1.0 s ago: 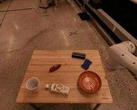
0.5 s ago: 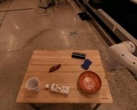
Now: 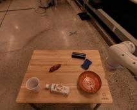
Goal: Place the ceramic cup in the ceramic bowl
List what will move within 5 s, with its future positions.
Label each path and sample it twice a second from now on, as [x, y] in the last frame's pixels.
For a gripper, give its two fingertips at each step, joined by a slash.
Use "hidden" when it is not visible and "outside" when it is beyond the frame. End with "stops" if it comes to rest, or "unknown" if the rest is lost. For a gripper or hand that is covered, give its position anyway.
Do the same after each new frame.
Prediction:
robot's right gripper: [105, 78]/[102, 65] [105, 78]/[102, 65] [105, 78]/[102, 65] [100, 77]/[96, 64] [80, 77]/[74, 64] [64, 86]/[55, 75] [63, 88]/[53, 77] [58, 87]/[48, 78] [48, 87]/[36, 80] [43, 87]/[30, 82] [40, 89]/[28, 85]

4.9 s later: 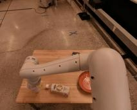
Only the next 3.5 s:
translucent white cup: [33, 85] [33, 84] [38, 80] [58, 73] [78, 71] [88, 71] [90, 72] [91, 76]
robot's right gripper: [41, 89]/[28, 84] [36, 87]/[32, 85] [40, 82]/[39, 81] [62, 75]/[62, 74] [81, 74]/[81, 73] [90, 75]/[88, 71] [93, 80]/[88, 67] [92, 80]/[85, 65]

